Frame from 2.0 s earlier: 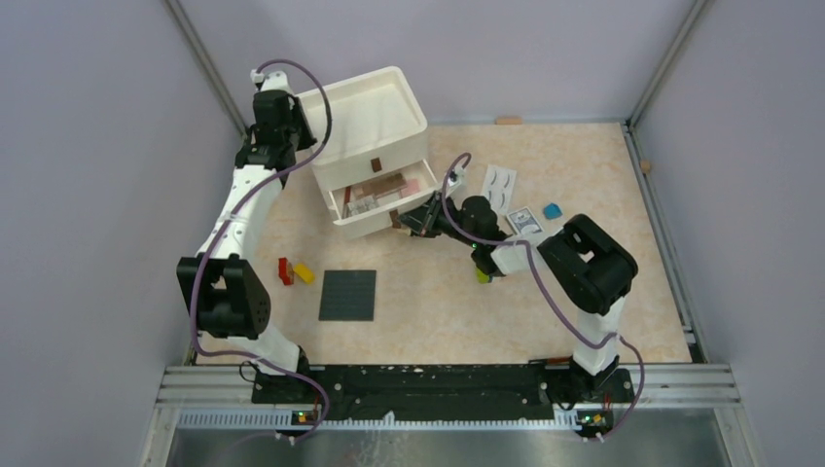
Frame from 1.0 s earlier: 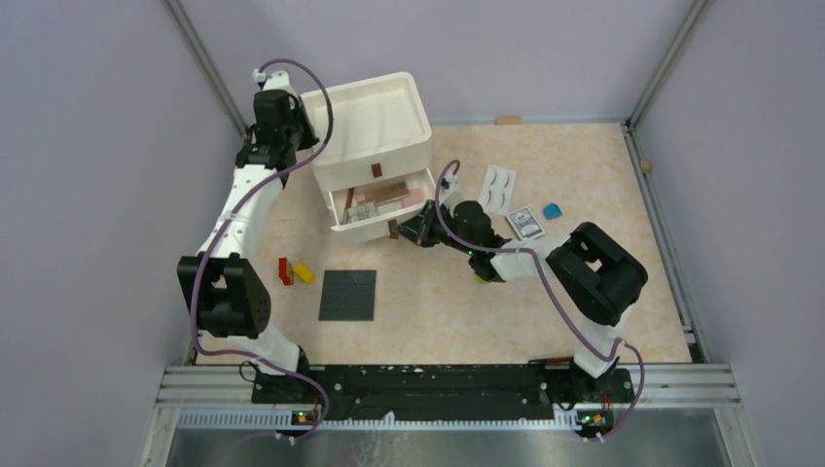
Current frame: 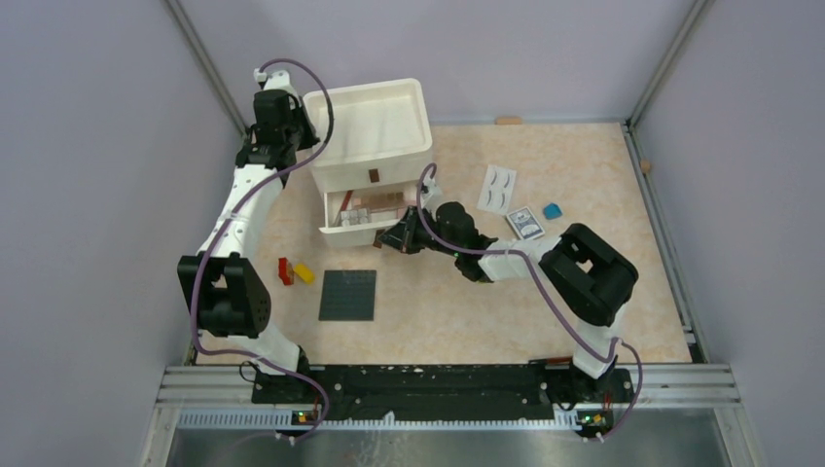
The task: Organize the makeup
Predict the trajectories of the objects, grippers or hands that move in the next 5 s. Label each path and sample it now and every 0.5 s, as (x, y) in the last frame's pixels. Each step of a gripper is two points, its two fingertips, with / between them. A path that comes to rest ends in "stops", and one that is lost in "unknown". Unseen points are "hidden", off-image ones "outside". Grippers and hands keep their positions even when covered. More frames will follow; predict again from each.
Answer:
robot's left gripper: (308, 132)/(315, 130) (308, 132)/(314, 130) (308, 132)/(314, 130) (308, 132)/(315, 130) (310, 132)/(317, 130) (307, 138)/(323, 134) (303, 143)/(327, 137) stops
robot's right gripper: (377, 238)/(378, 238) (386, 240)/(386, 240) (389, 242)/(389, 242) (388, 243)/(389, 243) (382, 249)/(382, 249) (411, 251)/(428, 248) (498, 289)/(535, 301) (530, 322)/(560, 350) (526, 317)/(549, 348) (527, 337)/(557, 363) (523, 351)/(546, 370)

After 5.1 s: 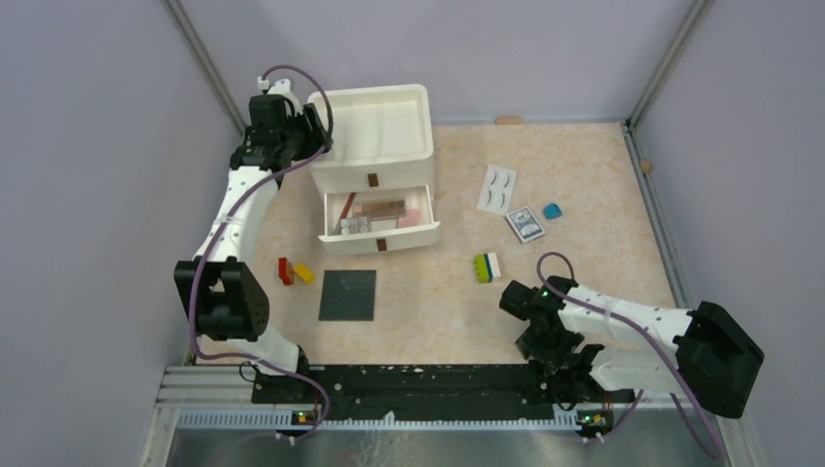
reddish-brown makeup stick with black cap: (549, 360) (549, 359) (543, 352) (521, 326) (507, 308) (503, 303) (518, 301) (437, 200) (394, 217) stops
robot's left gripper: (310, 145)/(331, 139) (310, 145)/(331, 139) (310, 145)/(330, 140) (309, 145)/(329, 140) (309, 146)/(329, 140) (303, 146)/(323, 140) (300, 148)/(319, 141) (296, 148)/(315, 141) (294, 147)/(312, 139) (300, 144)/(315, 139) (315, 144)/(324, 142)
robot's right gripper: (530, 357)/(547, 371) (540, 348)/(554, 360) (539, 347)/(547, 353) (514, 324)/(530, 331) (501, 306)/(517, 313) (500, 299)/(514, 304) (519, 300)/(520, 300) (439, 200)/(440, 200) (396, 208)/(398, 183) (393, 203)/(401, 192) (397, 253)/(401, 249)

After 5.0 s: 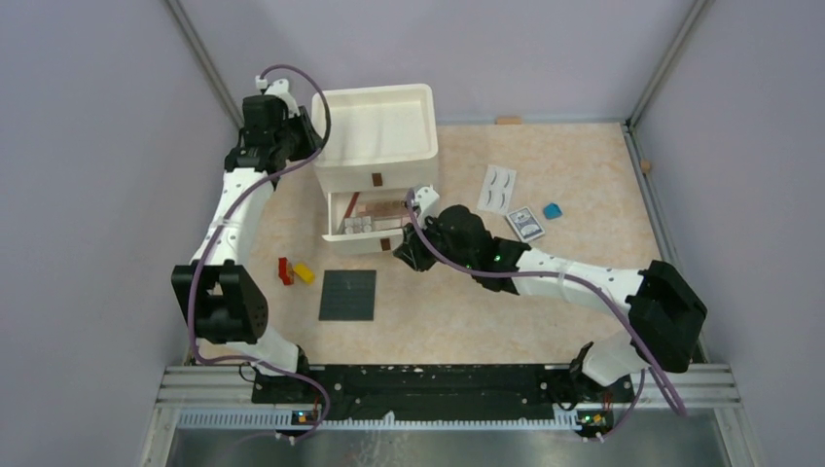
white drawer with brown tab: (382, 219) (383, 219) (384, 213) (381, 193) (380, 185) (380, 184) (380, 181) (378, 173) stops
robot's left gripper: (315, 144)/(324, 142) (317, 143)/(324, 142) (317, 141)/(323, 139) (317, 139)/(323, 138) (317, 139)/(323, 138) (317, 139)/(324, 138) (317, 139)/(324, 138) (317, 139)/(324, 138) (316, 139)/(323, 137) (299, 130)/(331, 129) (289, 193)/(328, 190)
robot's right gripper: (395, 251)/(399, 247) (404, 244)/(408, 243) (387, 242)/(391, 239) (383, 215)/(388, 213) (373, 190)/(377, 189) (375, 208)/(379, 205) (388, 209)/(392, 207) (381, 191)/(384, 189) (394, 209)/(399, 206) (430, 238)/(442, 232) (449, 257)/(483, 245)

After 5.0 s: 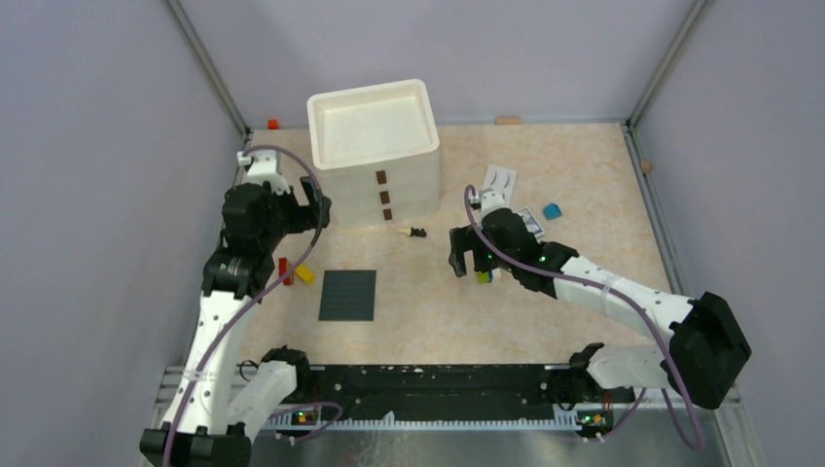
white drawer with brown tab: (378, 173) (378, 173) (378, 173) (378, 173) (376, 165) (375, 163) (375, 163) (377, 168) (389, 196) (393, 201) (394, 202)
robot's left gripper: (290, 203)/(328, 199) (288, 229)/(325, 223) (289, 208)/(327, 203) (295, 186)/(333, 181) (292, 192)/(330, 188) stops
robot's right gripper: (451, 258)/(485, 247) (486, 238)/(519, 242) (480, 237)/(510, 242) (423, 214)/(438, 217) (401, 174)/(414, 176) (385, 182)/(399, 183) (383, 190)/(392, 191) (396, 197)/(396, 197) (406, 226)/(407, 225) (414, 231)/(414, 231) (439, 230)/(452, 228)

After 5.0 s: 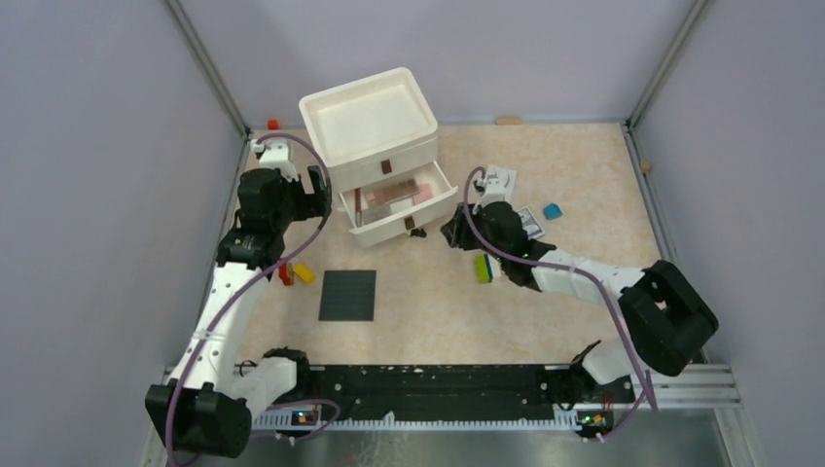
white drawer organizer: (373, 143) (373, 143) (373, 143) (373, 143) (373, 143) (373, 143) (372, 143) (369, 145) (353, 146) (339, 146) (339, 146)
white drawer with brown tab: (394, 203) (394, 203) (394, 203) (394, 203) (394, 203) (394, 203) (394, 203) (391, 203) (374, 204) (358, 206) (358, 206)
robot's left gripper: (289, 194)/(327, 191) (321, 183)/(360, 189) (456, 154)/(488, 173) (492, 160)/(520, 176) (477, 167)/(501, 175) (485, 174)/(509, 181) (482, 172)/(507, 179) (456, 176)/(482, 183) (421, 185)/(451, 192) (454, 159)/(482, 166) (471, 182)/(493, 188)
robot's right gripper: (444, 226)/(456, 225) (500, 192)/(512, 197) (518, 188)/(530, 196) (526, 191)/(537, 199) (526, 190)/(536, 198) (525, 195)/(535, 202) (524, 200)/(534, 207) (524, 202)/(534, 208) (526, 201)/(537, 208) (519, 192)/(529, 199) (514, 187)/(526, 195)

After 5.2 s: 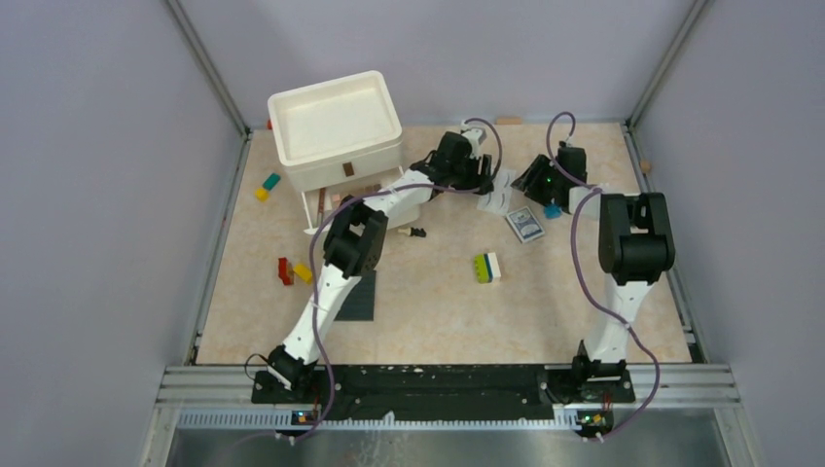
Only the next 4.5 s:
white eyebrow stencil sheet: (498, 190) (500, 192) (499, 192) (502, 193) (514, 182) (491, 168) (433, 176) (385, 188) (365, 199) (360, 207)
robot's left gripper: (475, 185)/(494, 189) (486, 190)/(501, 194) (486, 190)/(501, 194) (488, 190)/(502, 194) (482, 189)/(503, 195) (420, 106)/(458, 117) (271, 165)/(319, 160) (252, 190)/(301, 184) (242, 199)/(292, 193) (243, 200)/(293, 193)
robot's right gripper: (514, 185)/(525, 194) (509, 182)/(519, 191) (504, 181)/(513, 191) (500, 187)/(502, 191) (514, 188)/(515, 188) (510, 156)/(510, 157) (430, 171)/(430, 172) (385, 185)/(386, 186) (356, 186)/(360, 194) (352, 184)/(362, 201)

